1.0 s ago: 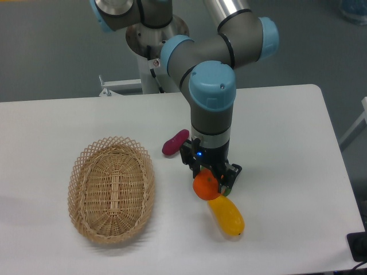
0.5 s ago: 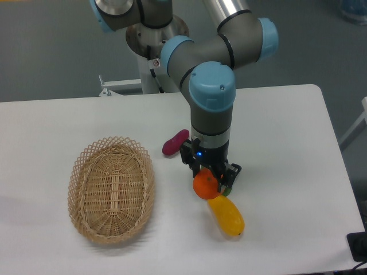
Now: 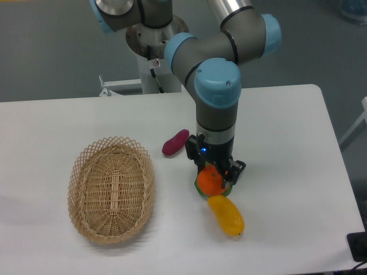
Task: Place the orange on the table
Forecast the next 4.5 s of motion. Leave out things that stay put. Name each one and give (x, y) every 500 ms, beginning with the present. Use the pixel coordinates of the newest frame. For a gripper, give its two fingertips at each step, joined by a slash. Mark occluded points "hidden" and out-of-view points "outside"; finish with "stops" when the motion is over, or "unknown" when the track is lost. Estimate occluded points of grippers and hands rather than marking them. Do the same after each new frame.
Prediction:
orange: (211, 180) (235, 156) (253, 140) (255, 149) (257, 158) stops
gripper: (222, 185)/(203, 173) (245, 160)/(226, 149) (263, 143)/(246, 132) (266, 156)/(248, 146) (267, 161)/(249, 151) (267, 162)/(249, 153) (269, 163)/(248, 152) (272, 163)/(246, 150) (279, 162)/(253, 148) (285, 163)/(257, 148)

